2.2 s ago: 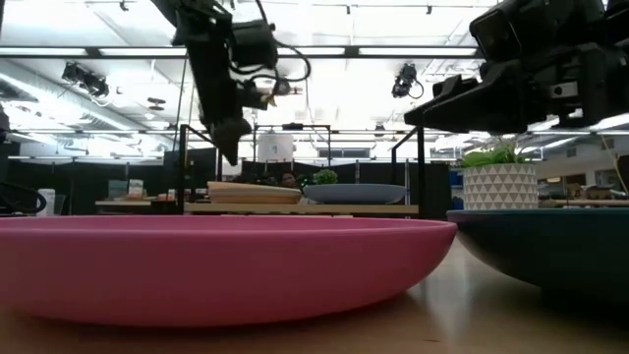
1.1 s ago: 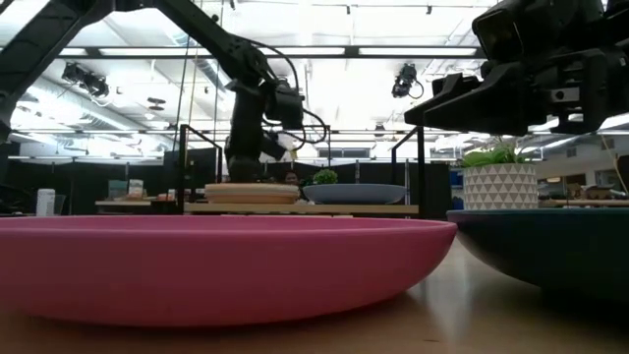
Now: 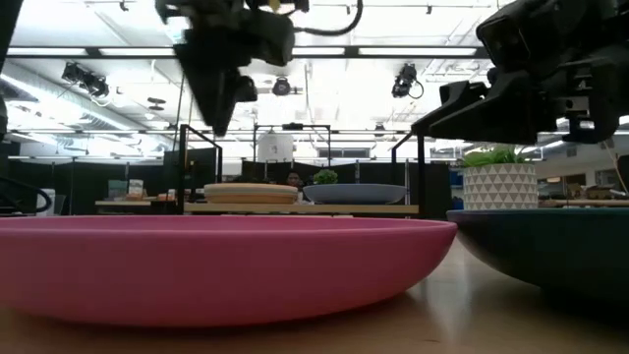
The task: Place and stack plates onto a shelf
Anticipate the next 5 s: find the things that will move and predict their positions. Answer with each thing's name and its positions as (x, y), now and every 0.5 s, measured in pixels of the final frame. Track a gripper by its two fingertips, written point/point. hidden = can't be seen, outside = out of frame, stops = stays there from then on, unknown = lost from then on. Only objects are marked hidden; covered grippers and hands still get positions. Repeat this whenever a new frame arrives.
pink plate: (204, 267) (204, 267) (204, 267) (202, 259) (193, 216) (225, 187) (286, 168) (336, 155) (344, 168) (352, 181) (356, 186)
robot's left gripper: (219, 136)/(211, 128) (143, 124)/(100, 113) (95, 167)/(14, 163) outside (32, 251)/outside (197, 135)/(196, 135) (274, 147)/(273, 148) (323, 144)/(323, 144) (329, 170)/(329, 170) (338, 160)/(334, 163) (286, 152)/(283, 151)
robot's right gripper: (429, 132)/(412, 130) (427, 126)/(410, 125) (403, 126)/(392, 122) (404, 111)/(390, 108) (405, 105)/(390, 101) (408, 84)/(395, 81) (455, 94)/(430, 95) (480, 82)/(452, 91) (482, 89)/(456, 96) (483, 93)/(457, 100) (472, 105)/(449, 105)

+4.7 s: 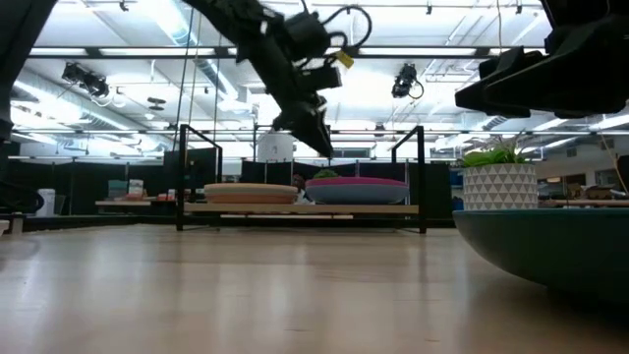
robot's left gripper: (332, 149)/(330, 151) (230, 160)/(228, 156) (178, 153)/(170, 154) (239, 138)/(239, 138) (245, 149)/(244, 149) (301, 113)/(300, 114) (318, 97)/(317, 98) (318, 98)/(317, 98) (315, 90)/(315, 91) (292, 110)/(292, 111) (267, 125)/(266, 125)
robot's right gripper: (483, 96)/(457, 101) (453, 108)/(434, 105) (414, 109)/(403, 106) (445, 170)/(429, 168) (569, 161)/(547, 171) outside outside outside outside outside outside

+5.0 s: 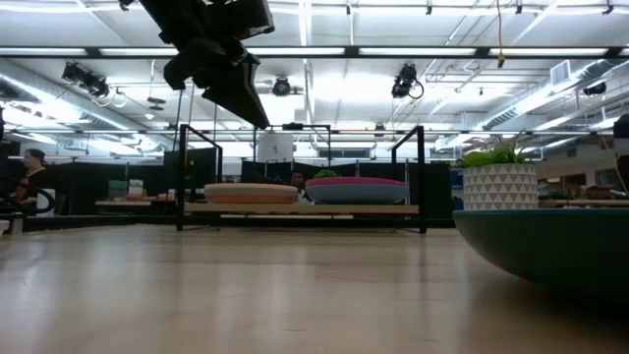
red plate: hidden (592, 207) (505, 188) (418, 168) (348, 155) (350, 168) (357, 180) stops
robot's left gripper: (267, 125)/(266, 125) (301, 91)/(300, 91) (265, 144)/(265, 145) (256, 141)/(255, 142) (252, 134)/(252, 134) (253, 134)/(252, 134) (245, 135)/(244, 134) (150, 148)/(149, 146) (11, 153)/(11, 151) outside outside
robot's right gripper: outside outside (516, 154)/(512, 153) (374, 140)/(372, 139) (370, 157)/(369, 156) (368, 162)/(366, 160) (367, 155)/(362, 153) (353, 180)/(345, 176) (375, 146)/(367, 141) (387, 120)/(378, 116) (380, 115)/(372, 111)

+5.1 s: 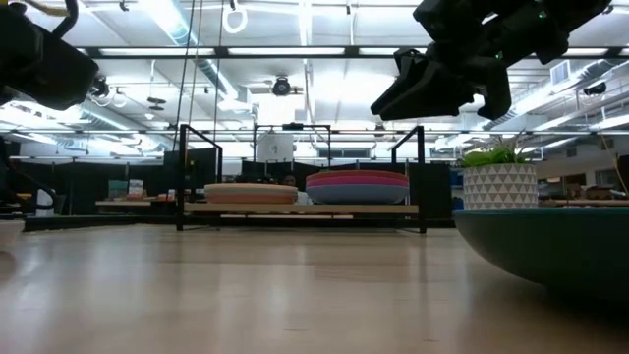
beige plate: (8, 234) (9, 234) (22, 237) (180, 140) (224, 135) (241, 152) (253, 167) (253, 174) (252, 181) (252, 187) (252, 187)
robot's left gripper: outside outside outside (141, 101)/(140, 101) (229, 135)/(229, 135) (243, 152)/(243, 152) (245, 155)/(244, 155) (258, 146)/(255, 145) (281, 138)/(271, 136) (258, 173)/(245, 175) (280, 144)/(269, 146)
robot's right gripper: (380, 115)/(372, 111) (380, 114)/(371, 110) (382, 117)/(373, 113) (393, 118)/(383, 117) (410, 103)/(400, 107) (421, 90)/(413, 95) (424, 80)/(416, 87) (429, 76)/(421, 83) (481, 104)/(460, 110) outside outside

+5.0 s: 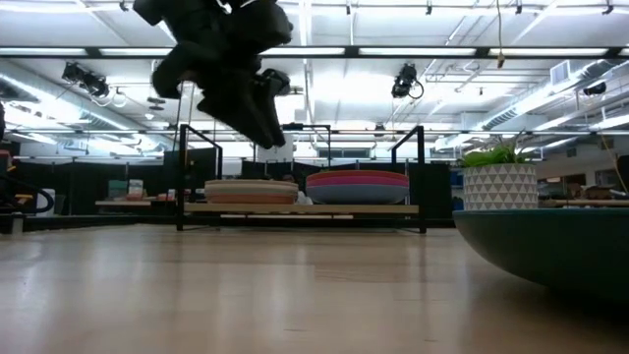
dark green plate: (572, 253) (576, 247) (581, 241) (552, 240) (491, 142) (407, 75) (386, 110) (365, 145) (357, 175) stops
robot's left gripper: (280, 144)/(269, 146) (290, 141)/(281, 143) (290, 141)/(282, 142) (333, 53)/(332, 45) (333, 28)/(332, 18) (264, 23)/(258, 13) (207, 91)/(197, 88) (177, 121)/(167, 122) (179, 121)/(169, 122) (184, 96)/(174, 97) (157, 39)/(144, 35)
robot's right gripper: outside outside outside outside outside (515, 75)/(515, 75) (413, 108)/(413, 108) (388, 135)/(388, 135) (387, 159)/(382, 158) (390, 128)/(383, 129) (405, 96)/(399, 102)

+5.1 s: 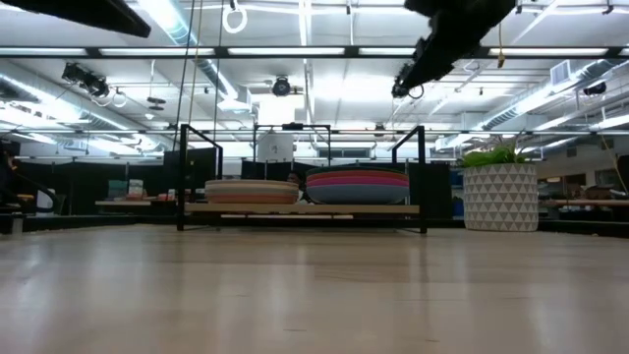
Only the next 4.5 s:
robot's left gripper: (151, 33)/(137, 28) (133, 78)/(119, 74) (141, 79)/(132, 72) (160, 73)/(153, 65) (173, 96)/(168, 91) (168, 98)/(161, 93) (164, 100)/(155, 96) stops
robot's right gripper: (408, 82)/(402, 90) (451, 40)/(442, 53) (477, 47)/(467, 60) (507, 33)/(492, 46) (525, 47)/(507, 59) (520, 67)/(504, 78) (506, 73)/(494, 84) stops

